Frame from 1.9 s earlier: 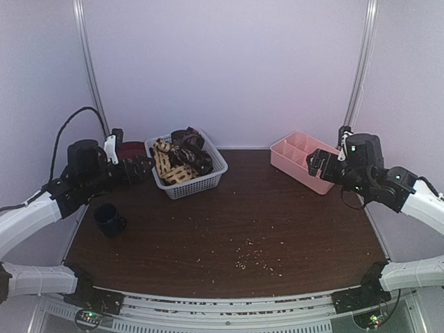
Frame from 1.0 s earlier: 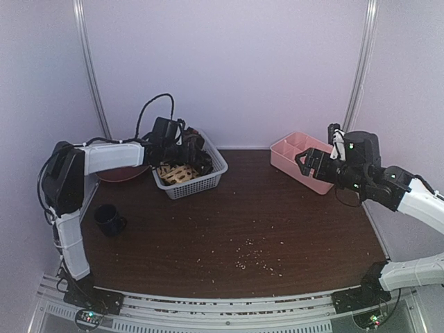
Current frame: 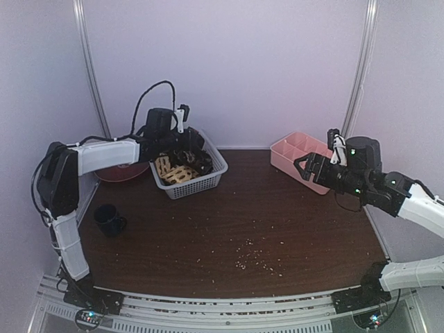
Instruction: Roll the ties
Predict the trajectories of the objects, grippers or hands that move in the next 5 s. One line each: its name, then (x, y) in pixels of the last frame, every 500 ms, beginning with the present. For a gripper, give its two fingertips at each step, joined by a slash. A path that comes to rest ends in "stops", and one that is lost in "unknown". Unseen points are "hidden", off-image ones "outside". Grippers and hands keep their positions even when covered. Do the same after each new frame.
dark brown patterned tie: (192, 152) (192, 152) (192, 152) (192, 152) (194, 151) (193, 163) (193, 191) (195, 203) (200, 203) (217, 201) (262, 185)
left gripper: (203, 142)/(198, 138) (195, 131)/(192, 128) (191, 152)/(190, 147) (194, 156)/(192, 152) (194, 143)/(192, 140) (207, 130)/(205, 127) (200, 151)/(198, 148) (195, 162)/(193, 160) (193, 165)/(191, 162) (188, 166)/(186, 163) (192, 160)/(190, 156)
right gripper: (302, 178)/(294, 162) (294, 180)/(283, 163) (295, 179)/(283, 160) (298, 178)/(286, 159) (297, 178)/(285, 158) (274, 188)/(261, 163) (232, 220)/(221, 203) (215, 233)/(206, 221) (218, 226)/(214, 220) (240, 213)/(240, 210) (300, 182)/(301, 179)

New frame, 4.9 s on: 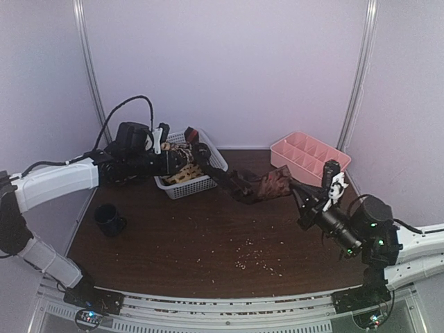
dark brown patterned tie: (256, 184) (277, 187) (278, 188) (278, 190) (264, 191) (249, 216) (247, 231) (245, 233) (240, 229) (239, 227) (254, 236)
left gripper: (186, 160)/(184, 157) (207, 159)/(206, 153) (210, 163)/(210, 159) (211, 167)/(212, 163) (199, 156)/(199, 152) (185, 178)/(184, 174) (178, 200)/(178, 197) (175, 208)/(174, 204) (172, 202)/(171, 199) (168, 201)/(167, 197) (168, 222)/(167, 218)
right gripper: (291, 183)/(291, 180) (323, 180)/(324, 178) (326, 182)/(326, 179) (327, 183)/(327, 180) (322, 184)/(323, 182) (320, 194)/(320, 183) (321, 215)/(317, 201) (323, 229)/(317, 219) (322, 218)/(316, 209) (326, 210)/(322, 202) (344, 222)/(340, 216)

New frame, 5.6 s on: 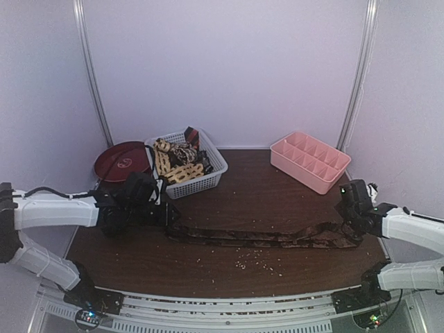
dark brown patterned tie: (275, 237) (270, 238) (267, 239) (266, 239) (264, 235) stops
left gripper: (180, 218)/(178, 212) (175, 232)/(175, 227) (166, 229)/(164, 224) (167, 224)/(166, 218) (168, 222)/(166, 216) (169, 225)/(168, 218) (167, 234)/(167, 228) (165, 240)/(165, 236) (165, 240)/(165, 236) (162, 233)/(162, 228) (160, 232)/(159, 226)
right gripper: (348, 227)/(336, 207) (350, 239)/(339, 230) (347, 235)/(336, 225) (349, 242)/(341, 236) (349, 232)/(342, 228) (331, 223)/(317, 212) (324, 229)/(309, 216) (324, 235)/(309, 223) (329, 237)/(315, 227) (313, 233)/(303, 222) (285, 232)/(279, 221)

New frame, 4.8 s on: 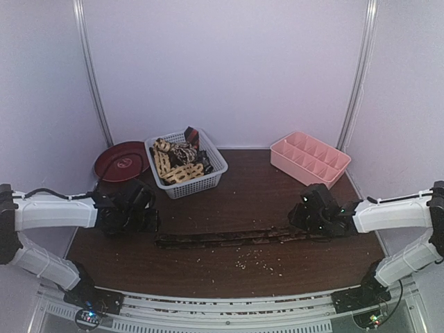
left gripper: (160, 226)/(159, 220) (161, 245)/(160, 241) (160, 245)/(160, 241) (167, 236)/(167, 232) (172, 229)/(172, 225) (173, 231)/(172, 226) (171, 231)/(170, 226) (172, 237)/(171, 232) (163, 236)/(161, 231) (161, 235)/(160, 231) (168, 237)/(167, 232)
right gripper: (296, 229)/(289, 216) (260, 240)/(256, 230) (268, 239)/(265, 230) (303, 234)/(299, 225) (332, 232)/(325, 221) (325, 222)/(316, 210) (271, 222)/(264, 210) (214, 231)/(211, 222) (194, 237)/(192, 230) stops

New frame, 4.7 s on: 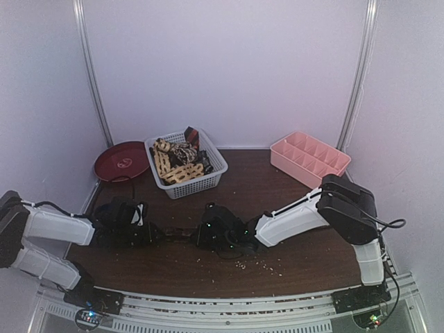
right gripper: (191, 241)/(191, 234) (195, 239)/(194, 232) (196, 237)/(195, 230) (188, 233)/(186, 225) (186, 236)/(184, 228) (215, 234)/(207, 222) (220, 239)/(210, 229) (221, 236)/(211, 227) stops

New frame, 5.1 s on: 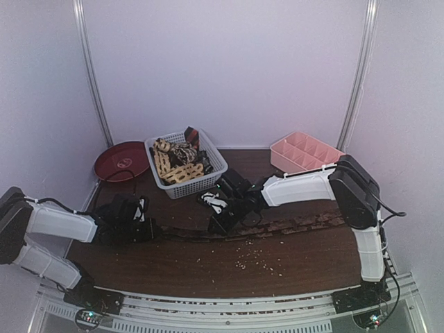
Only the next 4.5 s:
right gripper: (221, 235)/(209, 228) (223, 227)/(214, 219) (220, 225)/(214, 216) (207, 234)/(203, 225) (194, 237)/(192, 227) (184, 233)/(182, 225) (178, 237)/(177, 231) (177, 237)/(176, 232) (176, 238)/(176, 232) (169, 238)/(168, 231)

